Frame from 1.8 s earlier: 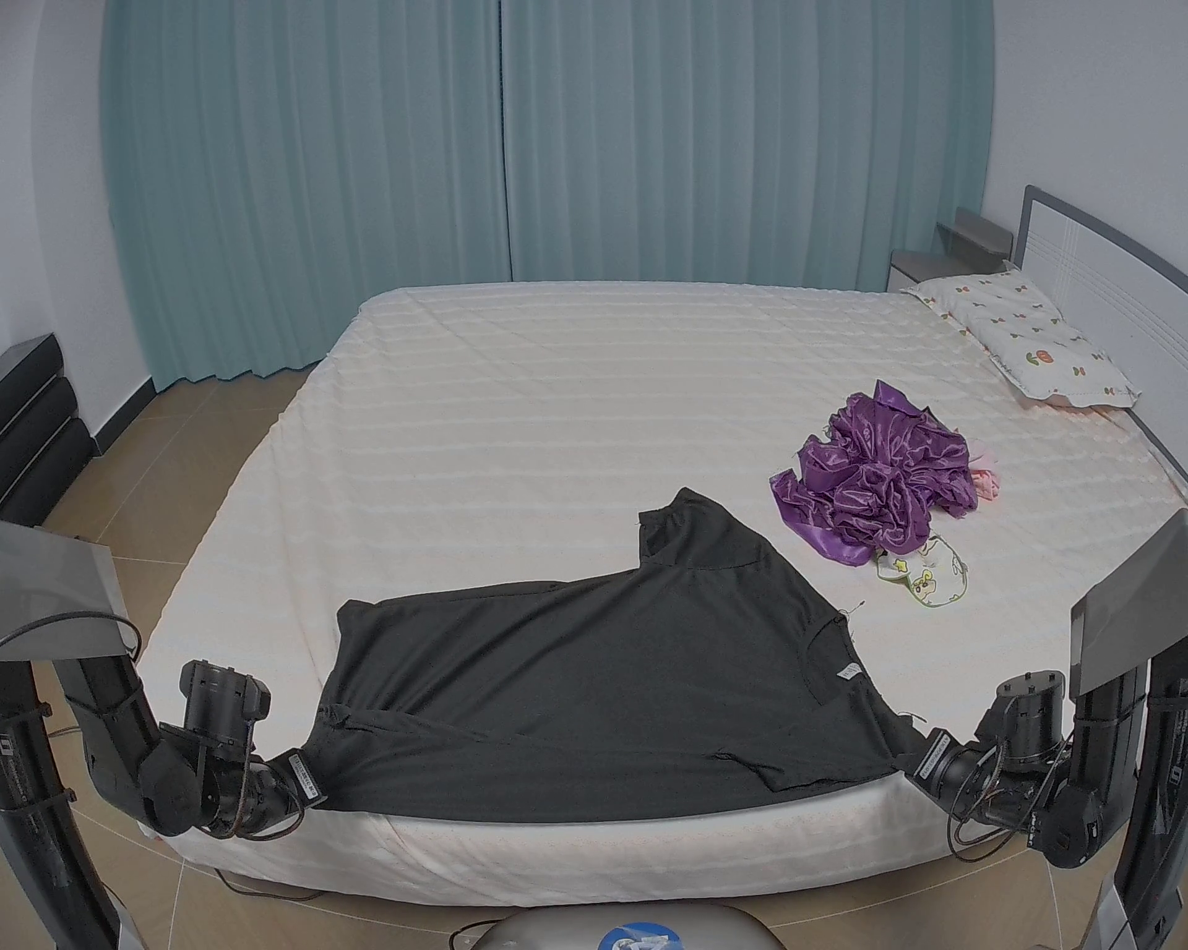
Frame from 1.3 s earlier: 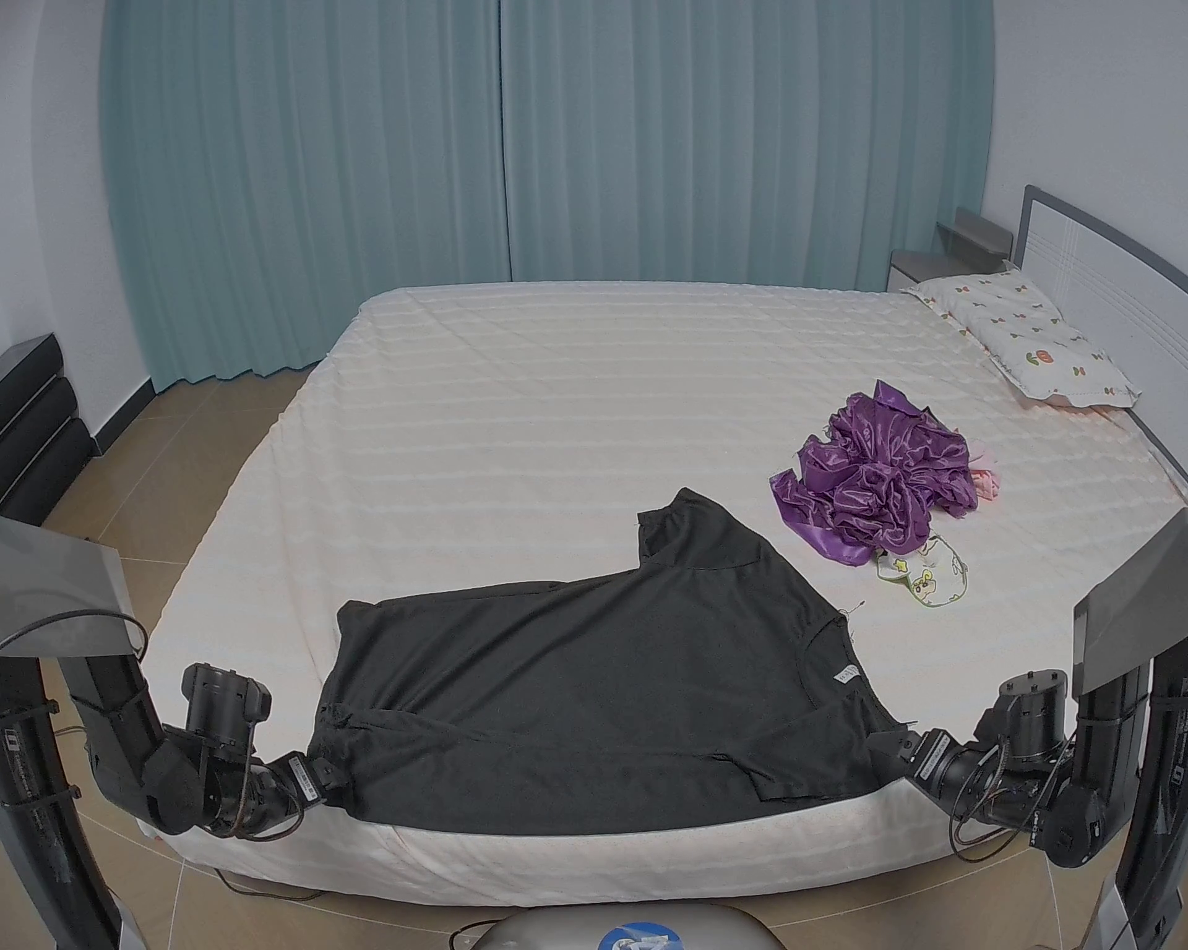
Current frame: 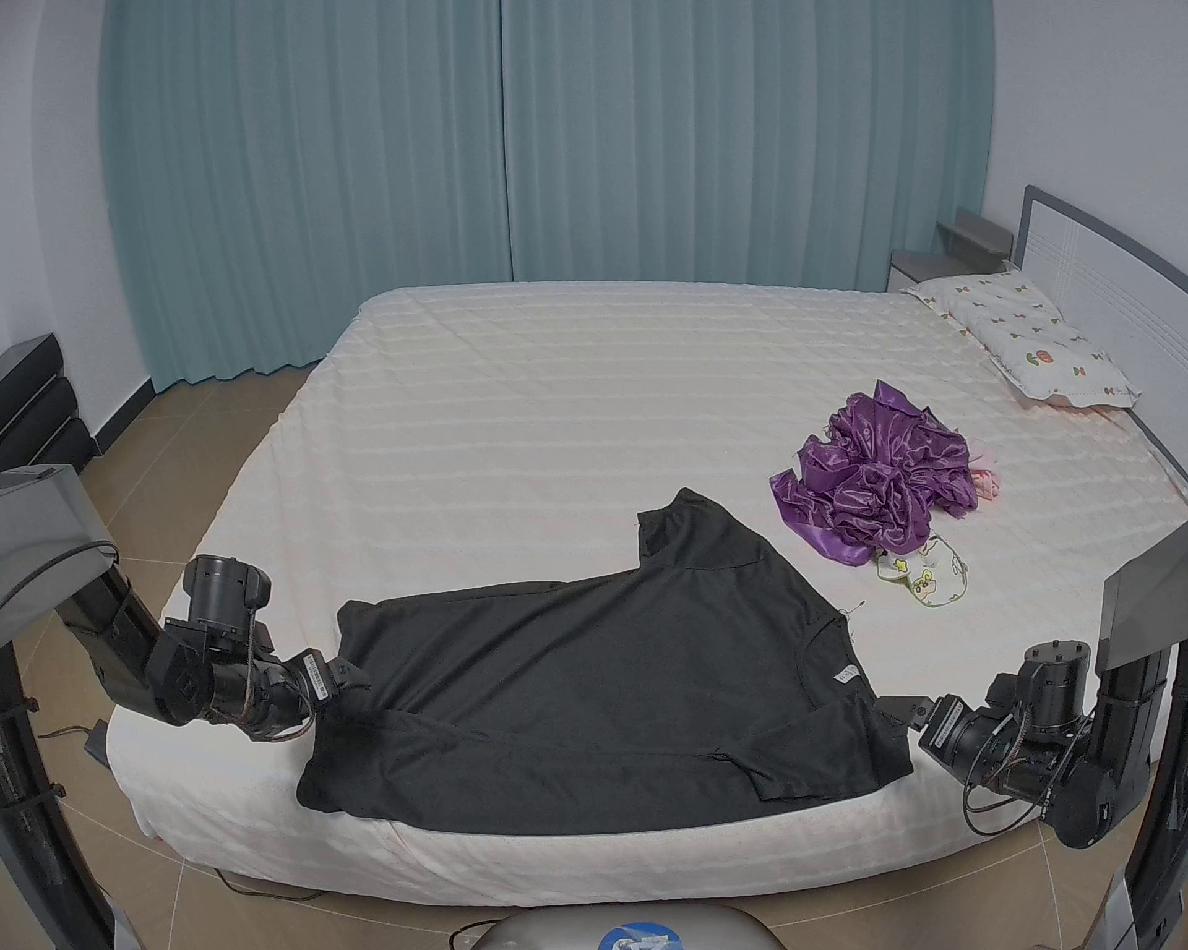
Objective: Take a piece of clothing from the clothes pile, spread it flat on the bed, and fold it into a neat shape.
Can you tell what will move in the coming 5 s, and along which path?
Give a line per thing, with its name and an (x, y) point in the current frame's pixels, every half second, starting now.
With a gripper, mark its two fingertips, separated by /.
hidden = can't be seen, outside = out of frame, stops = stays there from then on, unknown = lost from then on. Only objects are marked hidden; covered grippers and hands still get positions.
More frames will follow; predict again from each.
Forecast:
black T-shirt: (626, 696) (626, 696) (626, 696) (626, 696) (626, 696) (626, 696) (626, 696) (630, 697) (641, 698) (648, 706) (649, 724)
robot's left gripper: (305, 721)/(372, 686) (348, 713)/(352, 711) (346, 718)/(349, 716) (345, 722)/(349, 720) (342, 725)/(345, 722) (336, 729)/(340, 726) (306, 742)/(366, 698) (292, 730)/(352, 685) (282, 724)/(340, 677) (284, 720)/(341, 671) (291, 719)/(348, 669)
robot's right gripper: (881, 699)/(925, 739) (866, 710)/(916, 736) (836, 694)/(893, 705) (842, 694)/(869, 697) (864, 691)/(867, 691) (872, 676)/(875, 677) (852, 651)/(899, 677) (884, 621)/(916, 667) (892, 607)/(921, 657) stops

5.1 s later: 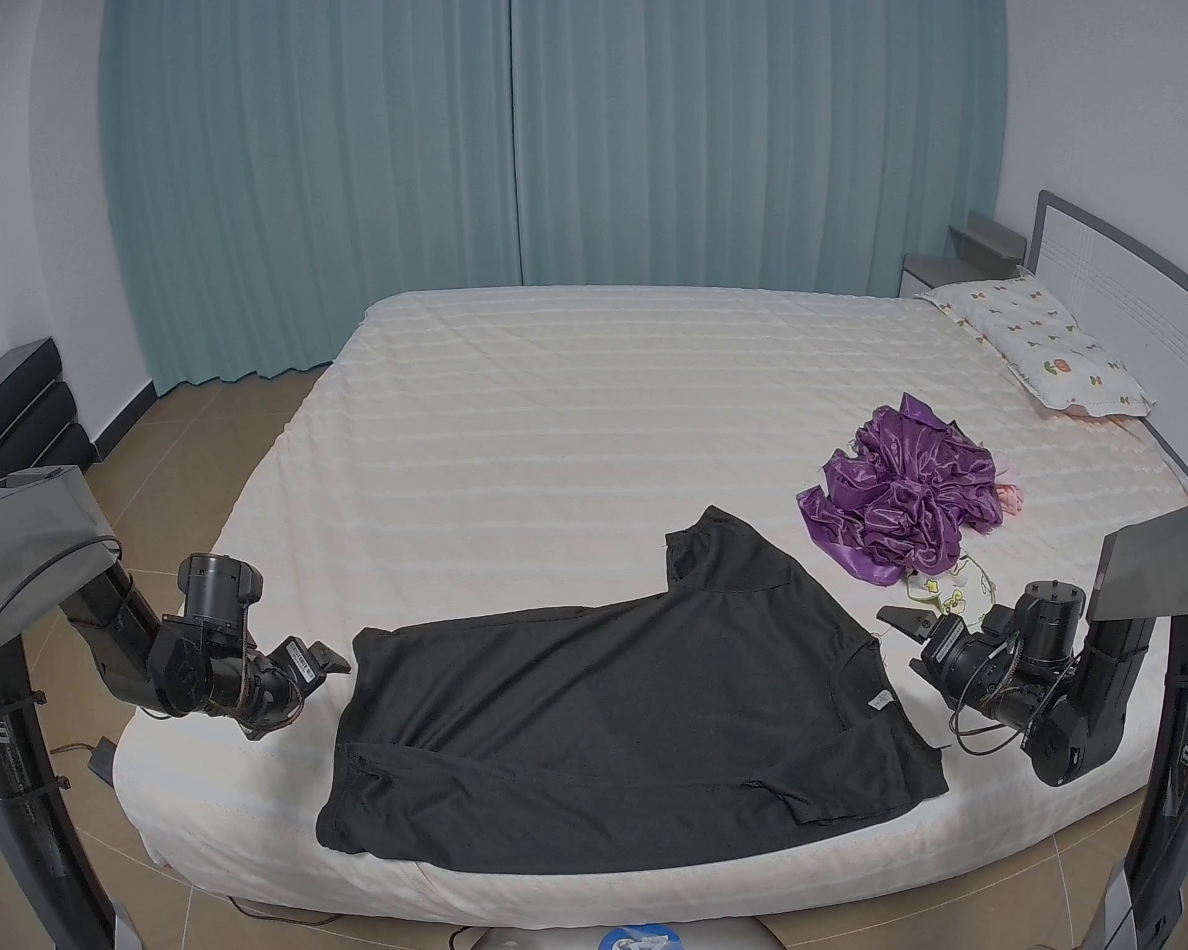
black T-shirt: (650, 727) (650, 727) (650, 727) (650, 726) (644, 721) (641, 720) (640, 720) (640, 718) (639, 716) (627, 709) (624, 705)
robot's left gripper: (292, 717)/(348, 666) (312, 662)/(366, 608) (348, 648)/(403, 602) (377, 635)/(386, 628) (359, 616)/(363, 613) (355, 615)/(358, 612) (354, 622)/(357, 619) (354, 617)/(358, 614) (352, 609)/(356, 606) (344, 600)/(348, 598) (339, 595)/(343, 592)
robot's right gripper: (884, 608)/(914, 657) (873, 607)/(905, 654) (864, 614)/(902, 657) (850, 608)/(892, 649) (820, 556)/(873, 588) (774, 536)/(834, 551) (752, 537)/(809, 552) (774, 546)/(791, 551) (796, 538)/(799, 539) (821, 519)/(824, 520) (841, 515)/(843, 516)

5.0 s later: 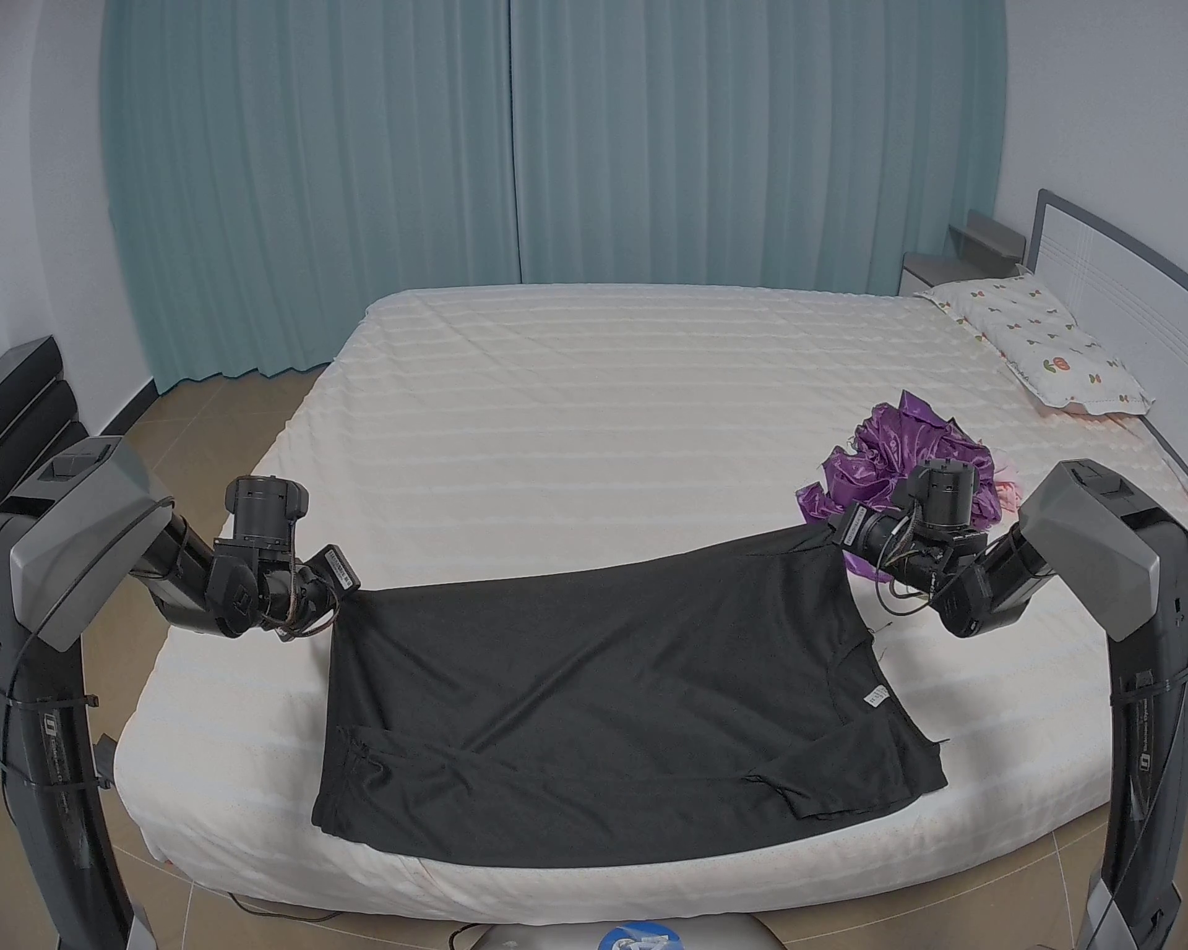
black T-shirt: (624, 705) (620, 716) (627, 744) (635, 753) (639, 756) stops
robot's left gripper: (339, 595)/(343, 592) (329, 609)/(333, 607) (322, 663)/(327, 661) (338, 715)/(343, 714) (310, 745)/(383, 728) (261, 739)/(316, 695) (267, 736)/(310, 681) (268, 742)/(311, 687) (269, 747)/(313, 692) (272, 750)/(316, 695) (303, 748)/(351, 691)
robot's right gripper: (841, 515)/(843, 516) (857, 539)/(860, 541) (867, 608)/(870, 610) (866, 677)/(869, 678) (832, 672)/(888, 689) (813, 636)/(866, 658) (781, 640)/(835, 661) (823, 663)/(825, 664) (849, 672)/(852, 673) (844, 684)/(875, 695) (852, 654)/(900, 700)

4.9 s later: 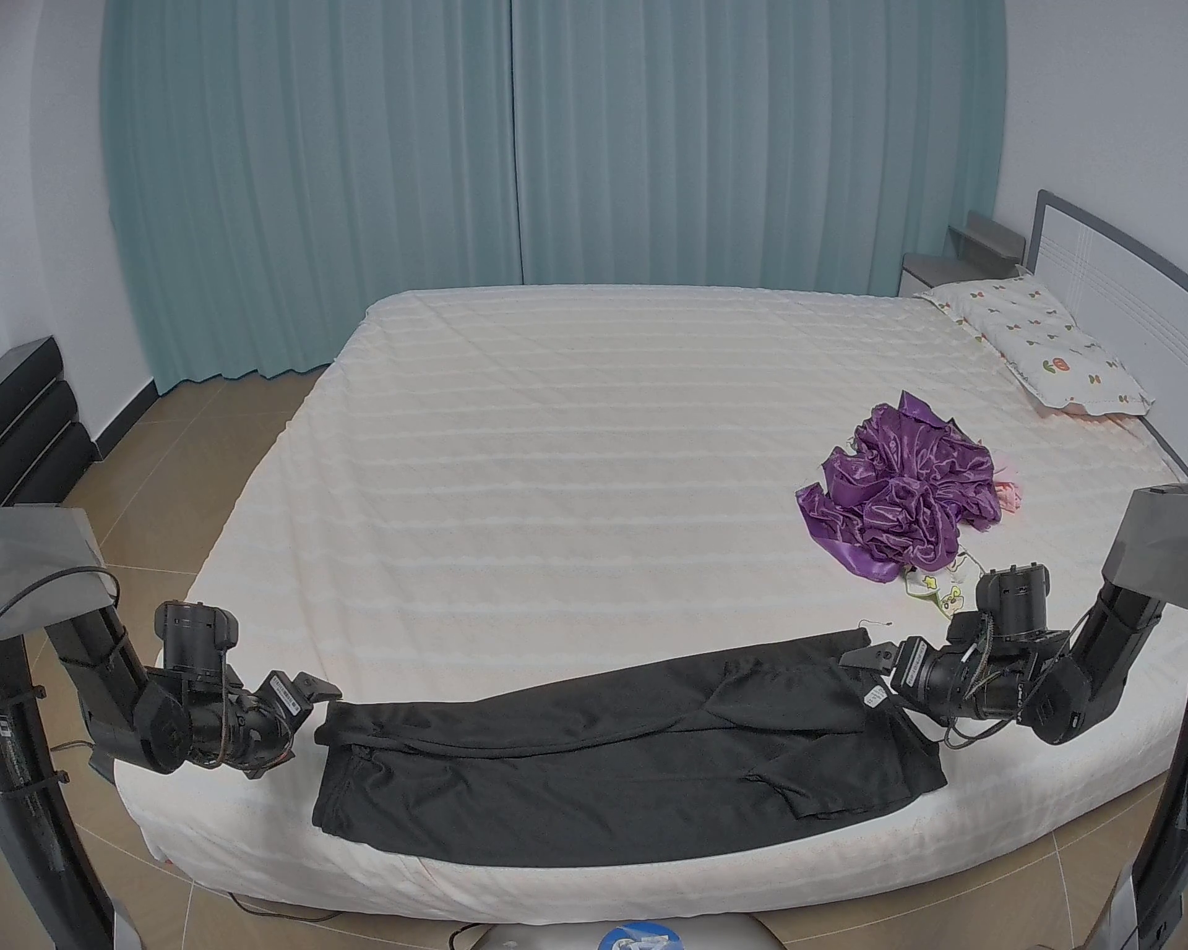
black T-shirt: (642, 761) (642, 761) (640, 761) (639, 759) (628, 747) (618, 736) (616, 726) (618, 718) (626, 735) (633, 752) (636, 756)
robot's left gripper: (297, 750)/(344, 693) (334, 720)/(340, 713) (334, 709)/(337, 705) (333, 705)/(336, 701) (330, 673)/(333, 669) (315, 610)/(318, 606) (314, 665)/(317, 662) (316, 611)/(319, 607) (313, 630)/(316, 627) (312, 681)/(315, 678) (315, 724)/(330, 715)
robot's right gripper: (848, 655)/(897, 695) (841, 672)/(888, 730) (810, 677)/(855, 739) (806, 670)/(842, 719) (833, 670)/(835, 673) (845, 571)/(847, 575) (850, 640)/(853, 642) (842, 540)/(844, 544) (845, 590)/(847, 593) (853, 668)/(856, 670) (843, 710)/(856, 718)

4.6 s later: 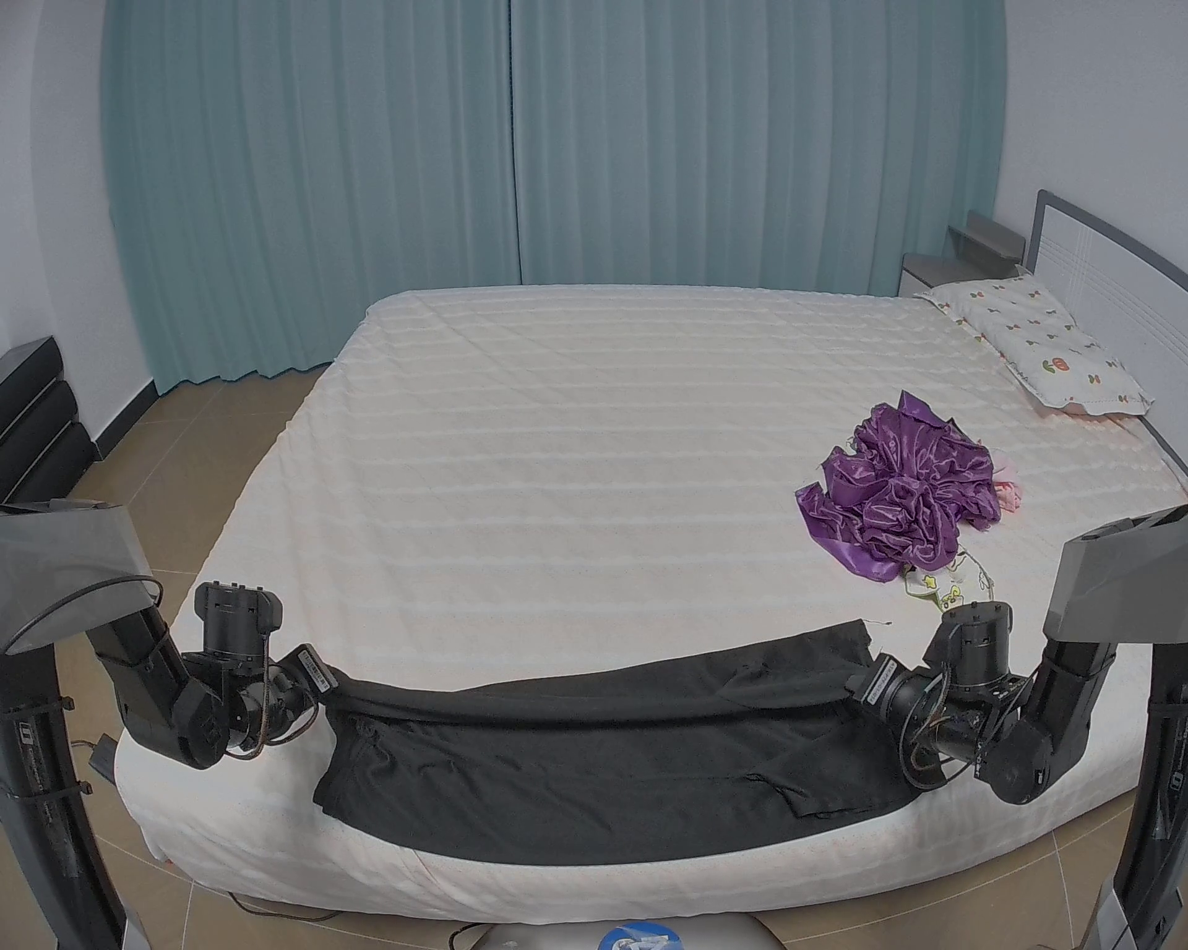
robot's left gripper: (313, 687)/(317, 685) (305, 734)/(342, 713) (276, 757)/(334, 716) (290, 764)/(349, 742) (319, 773)/(329, 771) (309, 790)/(313, 790) (287, 772)/(351, 764) (314, 761)/(376, 756) (340, 777)/(344, 777) (321, 809)/(325, 808) (291, 809)/(347, 803)
robot's right gripper: (853, 683)/(856, 685) (832, 705)/(863, 726) (860, 673)/(906, 720) (866, 707)/(909, 752) (863, 718)/(907, 763) (864, 722)/(908, 766) stops

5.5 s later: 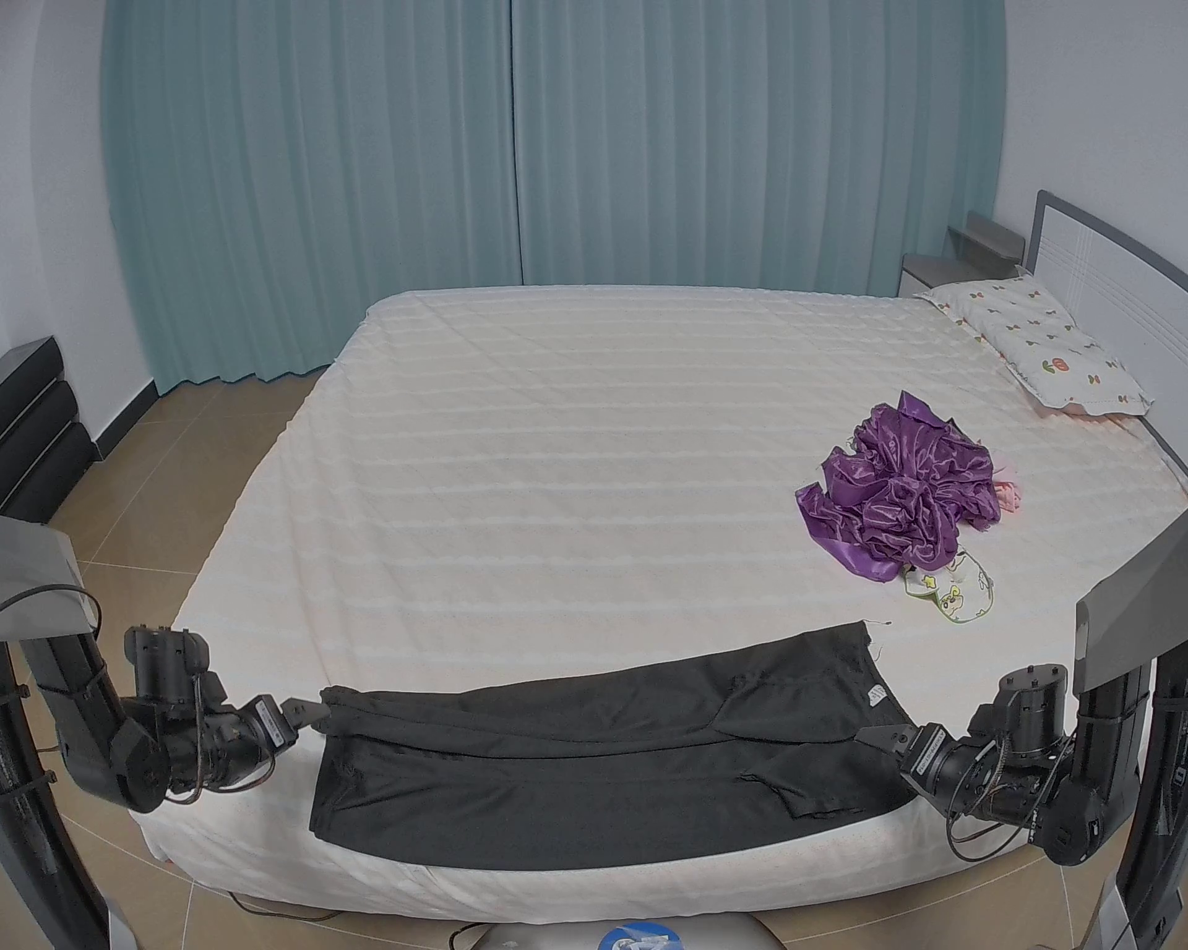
robot's left gripper: (273, 744)/(329, 700) (309, 719)/(355, 674) (323, 734)/(326, 731) (317, 756)/(320, 753) (287, 781)/(343, 742) (253, 702)/(306, 652) (306, 676)/(365, 640) (331, 699)/(389, 669) (355, 704)/(359, 702) (348, 675)/(351, 672) (344, 683)/(348, 680)
robot's right gripper: (863, 731)/(907, 775) (866, 735)/(909, 782) (868, 735)/(910, 782) (868, 735)/(910, 782) (870, 708)/(910, 757) (863, 700)/(901, 751) (861, 712)/(900, 762) (861, 717)/(900, 768) stops

